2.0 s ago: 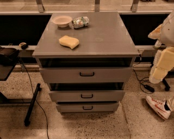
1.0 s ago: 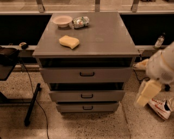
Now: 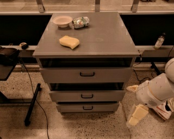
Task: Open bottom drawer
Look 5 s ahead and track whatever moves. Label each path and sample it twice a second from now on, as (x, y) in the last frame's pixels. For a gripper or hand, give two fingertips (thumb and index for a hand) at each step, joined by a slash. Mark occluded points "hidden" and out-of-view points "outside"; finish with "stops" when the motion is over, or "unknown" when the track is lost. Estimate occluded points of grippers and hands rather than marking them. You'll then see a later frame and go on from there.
robot gripper with yellow fingers: (127, 88)/(129, 126) (125, 85)/(127, 115) (125, 89)/(129, 118) (124, 94)/(128, 123) (121, 99)/(123, 127) (121, 101)/(123, 127) (120, 101)/(122, 127) (119, 100)/(121, 125) (118, 101)/(121, 125) (117, 102)/(120, 126) (111, 103)/(116, 125)
human hand: outside outside outside outside outside outside outside outside outside (168, 64)/(167, 68) (167, 68)/(165, 72)

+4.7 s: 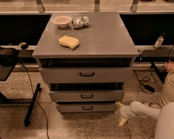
grey bottom drawer with black handle: (88, 106) (88, 106) (88, 106) (88, 106) (88, 106) (88, 107) (88, 107) (88, 110) stops
robot gripper with yellow fingers: (116, 103)/(120, 125) (108, 103)/(113, 125) (103, 102)/(110, 123) (102, 102)/(107, 121) (102, 102)/(105, 118) (102, 103)/(105, 117) (102, 103)/(104, 115) (103, 108)/(105, 116) (103, 108)/(106, 118) (103, 105)/(108, 121) (104, 104)/(110, 124)
human hand: (166, 64)/(166, 69) (168, 70)/(165, 74) (169, 71)/(166, 74) (171, 71)/(168, 73) (173, 71)/(171, 72) outside outside outside outside outside outside

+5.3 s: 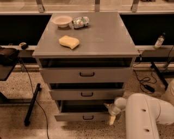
grey bottom drawer with black handle: (88, 111) (88, 111) (88, 113) (88, 115) (88, 117) stops
robot gripper with yellow fingers: (104, 104)/(111, 125) (104, 109)/(110, 126) (103, 114)/(111, 131) (104, 119)/(112, 136) (106, 121)/(114, 138) (104, 121)/(109, 132) (103, 120)/(104, 122) (103, 117)/(104, 119) (104, 116)/(104, 117) (104, 116)/(105, 118) (104, 118)/(105, 120)

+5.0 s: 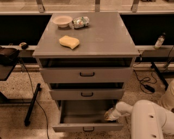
grey bottom drawer with black handle: (88, 117) (88, 117) (88, 119) (88, 121) stops
robot gripper with yellow fingers: (104, 118)/(105, 120) (103, 120)/(104, 122) (102, 124)/(103, 126) (104, 128)/(105, 130) (105, 129)/(106, 130) (106, 129)/(107, 131) (104, 129)/(105, 131) (97, 122)/(98, 124) (94, 120)/(95, 122) (94, 121)/(95, 123) (94, 122)/(94, 124)

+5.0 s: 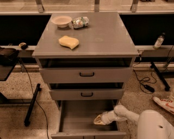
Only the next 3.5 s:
robot gripper with yellow fingers: (94, 122)/(94, 124) (92, 123)/(93, 124) (88, 124)/(89, 125) (86, 124)/(87, 126) (87, 126)/(87, 128) (88, 128)/(89, 130) (90, 128)/(91, 130) (91, 126)/(92, 128)

